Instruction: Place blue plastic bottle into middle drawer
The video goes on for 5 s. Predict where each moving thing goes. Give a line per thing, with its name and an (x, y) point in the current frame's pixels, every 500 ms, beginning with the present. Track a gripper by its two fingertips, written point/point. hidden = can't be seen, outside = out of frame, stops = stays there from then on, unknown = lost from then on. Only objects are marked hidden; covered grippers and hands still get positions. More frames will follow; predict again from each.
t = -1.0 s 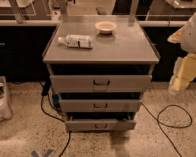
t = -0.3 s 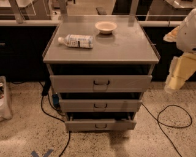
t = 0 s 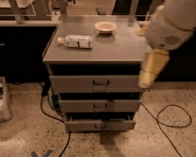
robot gripper with yellow fingers: (143, 86)/(138, 33) (121, 80)/(114, 30) (104, 74)/(96, 28) (102, 72)/(95, 25) (95, 66)/(86, 22) (89, 62)/(76, 22) (86, 62)/(73, 24) (88, 58)/(76, 20) (92, 54)/(79, 18) (92, 51)/(79, 17) (92, 48)/(80, 16)

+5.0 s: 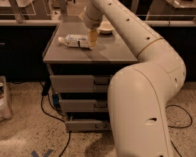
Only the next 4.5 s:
robot gripper with yellow fingers: (92, 48)/(80, 16) (87, 50)/(75, 19) (83, 51)/(71, 23) (79, 51)/(68, 26) (78, 48)/(69, 29) (76, 45)/(70, 32) (76, 44)/(70, 33) (76, 44)/(70, 33) (76, 44)/(70, 33) (79, 51)/(69, 26)

